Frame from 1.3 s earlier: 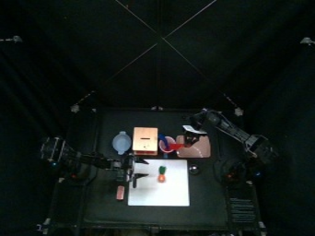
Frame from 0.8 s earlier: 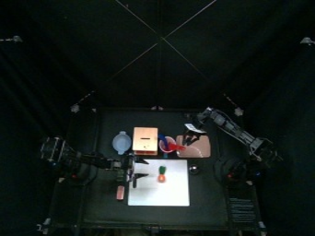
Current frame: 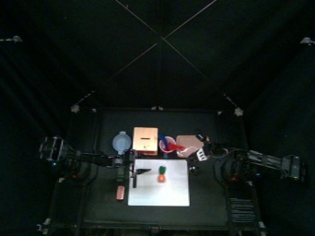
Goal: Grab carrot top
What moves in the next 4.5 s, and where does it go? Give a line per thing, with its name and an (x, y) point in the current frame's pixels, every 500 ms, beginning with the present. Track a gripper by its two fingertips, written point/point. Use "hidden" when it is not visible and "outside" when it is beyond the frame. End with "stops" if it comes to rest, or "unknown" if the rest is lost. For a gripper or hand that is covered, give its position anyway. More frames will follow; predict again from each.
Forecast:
robot's left gripper: (150, 157)/(149, 169) (154, 154)/(157, 164) (157, 165)/(162, 170) (157, 171)/(164, 172) (157, 173)/(164, 174) (160, 176)/(167, 178) (160, 176)/(168, 179) (161, 173)/(168, 176) (162, 171)/(168, 173) (162, 168)/(167, 170)
robot's right gripper: (183, 161)/(187, 157) (176, 172)/(177, 163) (178, 175)/(178, 166) (180, 174)/(181, 165) (182, 174)/(182, 165) stops

